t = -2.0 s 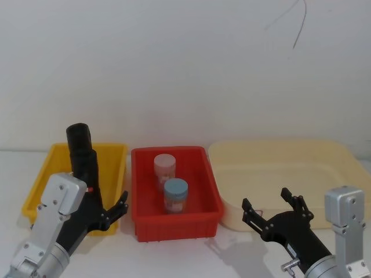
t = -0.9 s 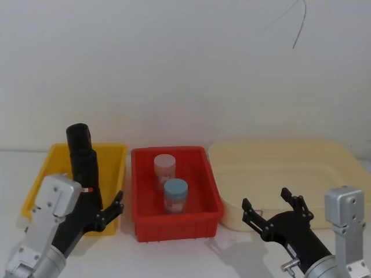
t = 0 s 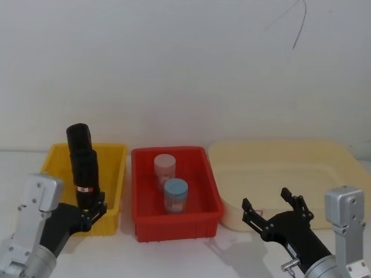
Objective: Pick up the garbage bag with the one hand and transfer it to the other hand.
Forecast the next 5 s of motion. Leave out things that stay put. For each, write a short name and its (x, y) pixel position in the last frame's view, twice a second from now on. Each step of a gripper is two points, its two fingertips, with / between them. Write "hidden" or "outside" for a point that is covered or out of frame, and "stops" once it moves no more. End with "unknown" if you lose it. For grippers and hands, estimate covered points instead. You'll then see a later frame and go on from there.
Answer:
black garbage bag roll: (88, 183) (88, 183) (88, 183) (88, 183) (89, 180) (97, 162) (118, 135) (164, 151) (193, 160) (211, 164) (222, 158)
robot's left gripper: (63, 183)/(103, 195) (64, 178)/(103, 188) (63, 170)/(102, 179) (65, 164)/(103, 172) (80, 158)/(104, 163) (92, 135)/(110, 140) (113, 96)/(131, 102) (165, 111)/(182, 119) (199, 137)/(215, 146) (215, 131)/(231, 140) (227, 126)/(242, 136)

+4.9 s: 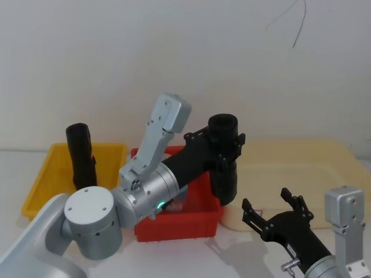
black garbage bag roll: (223, 159) (216, 156) (214, 156) (212, 155) stops
robot's left gripper: (228, 127)/(243, 136) (220, 125)/(235, 134) (217, 125)/(232, 134) (216, 125)/(231, 134) (216, 125)/(231, 134) (216, 125)/(230, 134) (216, 125)/(230, 134) (216, 125)/(230, 134) (216, 125)/(230, 134) (216, 125)/(231, 134) (211, 122)/(236, 137)
robot's right gripper: (243, 204)/(280, 193) (244, 204)/(280, 193) (230, 205)/(267, 192) (216, 206)/(251, 193) (217, 194)/(252, 183) (205, 188)/(239, 177) (195, 184)/(228, 173) (187, 178)/(219, 168) (188, 173)/(212, 166) (191, 171)/(208, 166) (192, 170)/(209, 165)

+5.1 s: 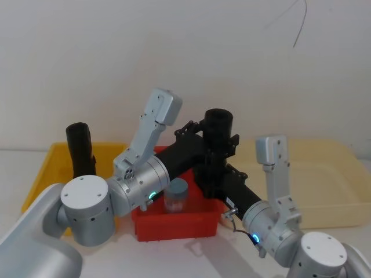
black garbage bag roll: (213, 152) (246, 140) (296, 129) (315, 163) (319, 180) (320, 182) stops
robot's left gripper: (210, 121)/(238, 138) (208, 120)/(239, 139) (208, 120)/(239, 139) (208, 120)/(239, 139) (188, 117)/(221, 134) (152, 123)/(187, 137) (147, 130)/(181, 145) (142, 132)/(176, 148) stops
robot's right gripper: (194, 169)/(211, 164) (226, 155)/(243, 153) (274, 144)/(292, 143) (313, 151)/(339, 151) (312, 150)/(349, 148) (284, 139)/(321, 132) (239, 155)/(274, 144) (201, 180)/(235, 167) (178, 193)/(211, 180) (163, 194)/(196, 181) (158, 193)/(191, 182)

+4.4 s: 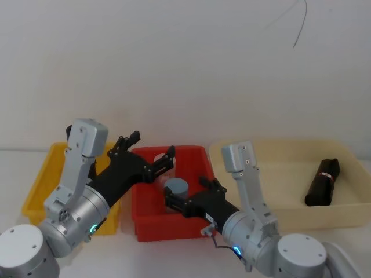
jar with blue lid: (176, 196) (176, 196) (176, 196) (176, 196) (176, 196) (176, 196) (176, 196) (176, 196) (176, 196) (174, 195) (183, 181)
robot's right gripper: (165, 194)/(198, 182) (159, 194)/(192, 182) (153, 193)/(186, 181) (150, 196)/(182, 183) (158, 194)/(190, 182) (165, 191)/(197, 179) (165, 192)/(196, 181) (164, 192)/(195, 181) (159, 193)/(189, 182) (162, 191)/(182, 183) (169, 174)/(190, 167)

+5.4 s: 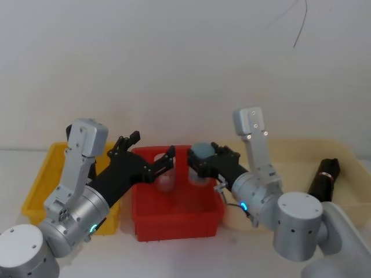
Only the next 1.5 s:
jar with blue lid: (201, 164) (233, 150) (255, 175) (259, 175)
robot's right gripper: (189, 154)/(210, 148) (221, 140)/(242, 135) (248, 141)/(272, 137) (243, 150)/(277, 144)

